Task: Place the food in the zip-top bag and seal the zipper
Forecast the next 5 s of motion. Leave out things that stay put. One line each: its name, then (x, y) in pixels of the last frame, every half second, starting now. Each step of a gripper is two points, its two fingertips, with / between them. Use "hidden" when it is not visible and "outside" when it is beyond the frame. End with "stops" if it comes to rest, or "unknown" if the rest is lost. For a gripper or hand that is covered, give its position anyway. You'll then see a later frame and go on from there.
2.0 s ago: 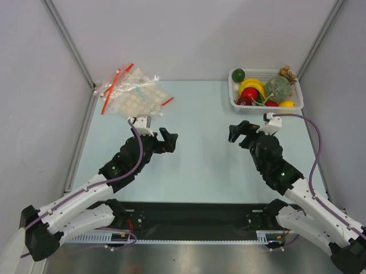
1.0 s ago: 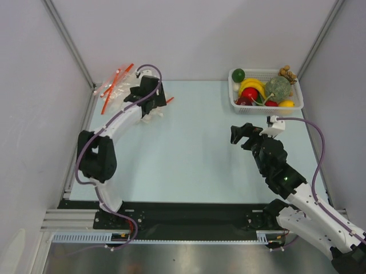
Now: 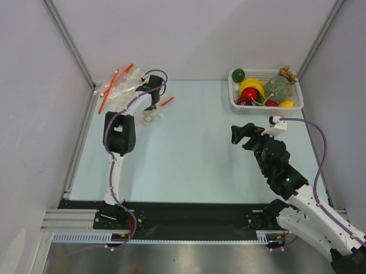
clear zip-top bag with red zipper: (132, 95) (139, 102) (170, 131) (201, 139) (203, 134) (196, 130) (193, 130) (194, 132) (200, 126) (211, 138) (212, 138)
robot's left gripper: (143, 110)/(143, 110) (141, 103)/(141, 103) (183, 116)/(183, 116) (204, 130)/(204, 130) (196, 138)/(196, 138) (181, 133)/(181, 133) (185, 136)/(185, 136) (190, 138)/(196, 139) (173, 131)/(185, 136) (175, 135)/(187, 140) (181, 134)/(190, 141)
robot's right gripper: (233, 126)/(252, 129) (233, 126)/(251, 129) (233, 126)/(252, 129) (233, 126)/(252, 129) (221, 133)/(237, 131) (197, 150)/(212, 139) (186, 161)/(200, 145) (197, 146)/(198, 145) (223, 129)/(223, 129) (235, 129)/(235, 129) (230, 124)/(230, 124)

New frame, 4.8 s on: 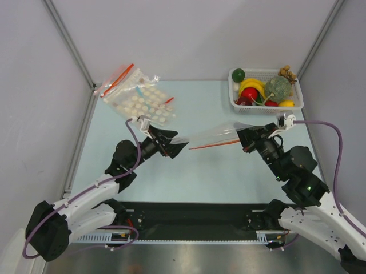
clear zip-top bag with red zipper: (213, 136) (208, 141) (203, 146) (199, 152) (197, 154) (196, 154) (194, 154) (191, 150) (186, 145) (188, 142) (192, 143)
robot's left gripper: (178, 132)/(188, 140) (188, 138)/(189, 139) (190, 144)/(191, 144) (173, 141)/(186, 141) (180, 136)/(198, 142) (200, 155)/(212, 171) (203, 160)/(210, 177) (204, 166)/(204, 166) (191, 145)/(191, 145) (193, 145)/(193, 145) (197, 147)/(197, 147)
robot's right gripper: (234, 123)/(234, 123) (227, 126)/(227, 126) (215, 134)/(225, 135) (211, 133)/(227, 132) (215, 134)/(232, 136) (245, 128)/(259, 138) (249, 128)/(261, 138) (248, 127)/(259, 137) (222, 136)/(232, 138) (199, 151)/(207, 146) (200, 146)/(204, 144)

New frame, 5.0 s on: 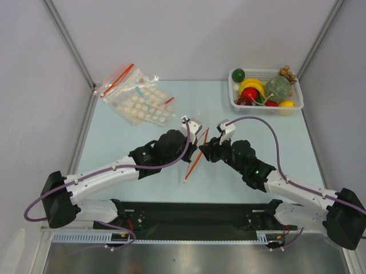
clear zip-top bag with red zipper: (192, 143) (195, 142) (196, 140) (197, 136) (193, 134) (192, 135) (193, 132) (199, 121) (196, 122) (193, 123) (190, 123)
robot's left gripper: (196, 147)/(196, 147) (195, 147)/(200, 150) (194, 148)/(203, 155) (196, 148)/(196, 148) (176, 138)/(176, 138) (180, 139)/(180, 139) (180, 140)/(180, 140) (189, 131)/(189, 131) (185, 133)/(185, 133) (183, 134)/(183, 134) (181, 133)/(181, 133)
robot's right gripper: (199, 146)/(204, 144) (203, 143)/(203, 143) (204, 142)/(204, 142) (206, 140)/(206, 140) (212, 140)/(212, 140) (212, 140)/(216, 139) (209, 142)/(212, 141) (205, 140)/(219, 136) (241, 120)/(256, 123) (268, 109)/(276, 117) (272, 95)/(278, 101)

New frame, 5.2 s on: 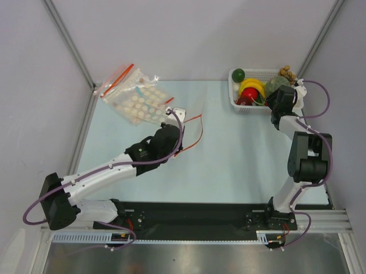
clear zip-top bag with red zipper: (189, 123) (187, 121) (187, 121) (188, 124) (189, 131) (189, 133) (187, 130) (181, 126) (176, 122) (170, 124) (161, 129)
green netted melon with stem: (278, 89) (278, 89) (275, 84) (260, 88) (235, 101) (217, 112) (209, 122) (199, 132) (195, 134) (197, 131) (196, 131)
bunch of tan grapes: (287, 76) (287, 76) (286, 76) (283, 78) (277, 81) (274, 83) stops
robot's left gripper: (180, 132)/(180, 132) (180, 132)/(180, 132) (180, 132)/(180, 132) (180, 133)/(180, 133) (185, 137)/(185, 137) (183, 137)/(183, 137) (177, 133)/(177, 133) (177, 132)/(177, 132) (179, 133)/(179, 133) (186, 140)/(186, 140) (179, 136)/(179, 136)
robot's right gripper: (269, 95)/(275, 101) (268, 91)/(273, 97) (269, 95)/(269, 95) (267, 81)/(267, 81) (237, 96)/(237, 96) (227, 126)/(227, 126) (222, 136)/(222, 136) (207, 151)/(207, 151) (204, 147)/(204, 147) (204, 141)/(204, 141) (200, 145)/(200, 145)

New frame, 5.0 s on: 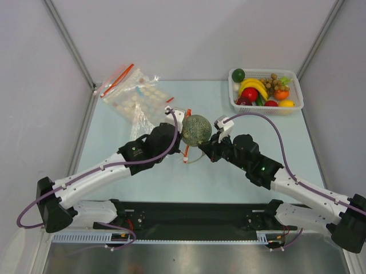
clear zip-top bag with red zipper: (161, 128) (159, 131) (160, 137) (160, 145) (161, 148) (168, 133) (187, 132) (213, 139) (209, 144) (205, 145) (203, 142)
green netted melon with stem: (196, 131) (195, 132) (193, 135) (187, 146) (184, 155) (213, 128) (223, 124) (229, 124) (210, 130) (199, 133) (201, 131)
robot's left gripper: (179, 136)/(179, 136) (179, 139)/(179, 139) (183, 142)/(183, 142) (189, 145)/(189, 145) (189, 144)/(189, 144) (184, 138)/(184, 138) (197, 140)/(197, 140) (214, 142)/(214, 142) (201, 143)/(201, 143) (205, 147)/(205, 147) (204, 146)/(204, 146)
robot's right gripper: (200, 145)/(200, 145) (196, 147)/(196, 147) (196, 149)/(196, 149) (191, 157)/(191, 157) (192, 158)/(192, 158) (223, 135)/(223, 135) (235, 136)/(235, 136) (240, 137)/(240, 137) (217, 141)/(217, 141) stops

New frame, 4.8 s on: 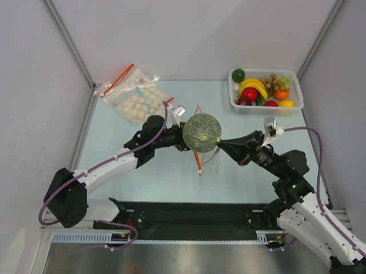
clear zip-top bag with red zipper: (204, 142) (203, 142) (203, 141) (203, 139) (205, 140) (206, 140) (202, 140) (190, 136) (179, 131) (182, 135) (187, 139)
green netted melon with stem: (202, 133) (200, 127) (209, 125) (220, 124) (216, 128) (222, 123) (226, 127) (223, 134) (221, 141) stops
robot's left gripper: (204, 144)/(204, 144) (202, 145)/(202, 145) (203, 145)/(203, 145) (204, 144)/(204, 144) (206, 143)/(206, 143) (204, 144)/(204, 144) (201, 145)/(201, 145) (193, 142)/(193, 142) (187, 137)/(187, 137) (189, 140)/(189, 140) (193, 148)/(193, 148)
robot's right gripper: (217, 141)/(217, 141) (215, 135)/(215, 135) (217, 135)/(217, 135) (233, 136)/(233, 136) (228, 139)/(228, 139) (233, 133)/(233, 133) (237, 127)/(237, 127) (229, 137)/(229, 138) (215, 138)/(226, 137) (201, 146)/(212, 139) (199, 143)/(209, 137)

